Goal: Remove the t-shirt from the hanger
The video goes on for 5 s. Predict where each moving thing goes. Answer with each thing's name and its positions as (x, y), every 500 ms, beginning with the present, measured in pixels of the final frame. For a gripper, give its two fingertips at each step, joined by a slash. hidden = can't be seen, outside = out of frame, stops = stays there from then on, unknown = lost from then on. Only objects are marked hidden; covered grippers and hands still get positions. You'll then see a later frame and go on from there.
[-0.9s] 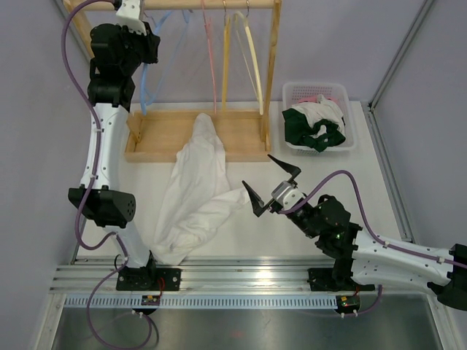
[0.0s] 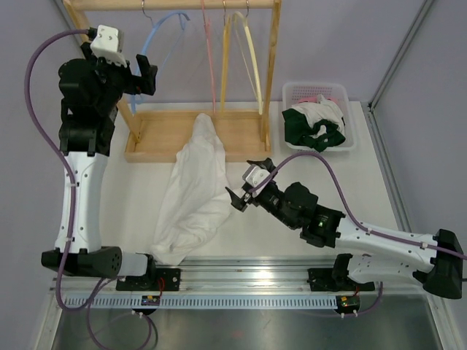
white t-shirt: (196, 194) (196, 194) (196, 194) (196, 193) (199, 192) (201, 191) (200, 191) (200, 191) (202, 190) (226, 196) (264, 179)
robot's left gripper: (122, 58)/(156, 66) (118, 127)/(151, 134) (130, 152)/(160, 158) stops
robot's right gripper: (226, 186)/(246, 161) (214, 217)/(225, 193) (193, 218)/(202, 195) (195, 217)/(197, 209) (228, 193)/(228, 193) (210, 182)/(210, 182) (185, 191)/(199, 173) (194, 197)/(211, 182) (201, 196)/(208, 189) (242, 204)/(242, 204) (285, 162)/(286, 162)

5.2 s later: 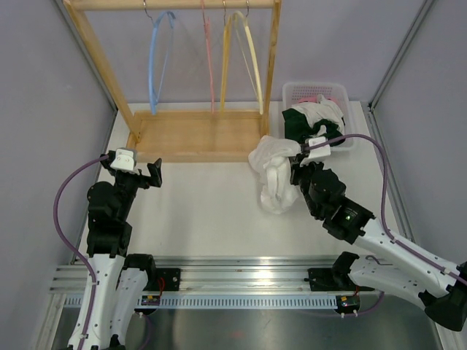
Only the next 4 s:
white t-shirt: (277, 171) (300, 133) (309, 129) (317, 126) (326, 123) (327, 122) stops
robot's left gripper: (130, 153)/(160, 158) (130, 153)/(160, 158) (131, 153)/(161, 158) (131, 153)/(161, 158) (131, 153)/(161, 158) (131, 153)/(161, 158) (131, 153)/(161, 158) (131, 153)/(161, 158) (134, 167)/(161, 169)
robot's right gripper: (293, 154)/(293, 154) (326, 98)/(326, 98) (350, 72)/(350, 72) (331, 120)/(331, 120) (336, 121)/(337, 121) (341, 113)/(349, 124) (342, 101)/(358, 117) (330, 115)/(353, 127) (316, 154)/(337, 160)

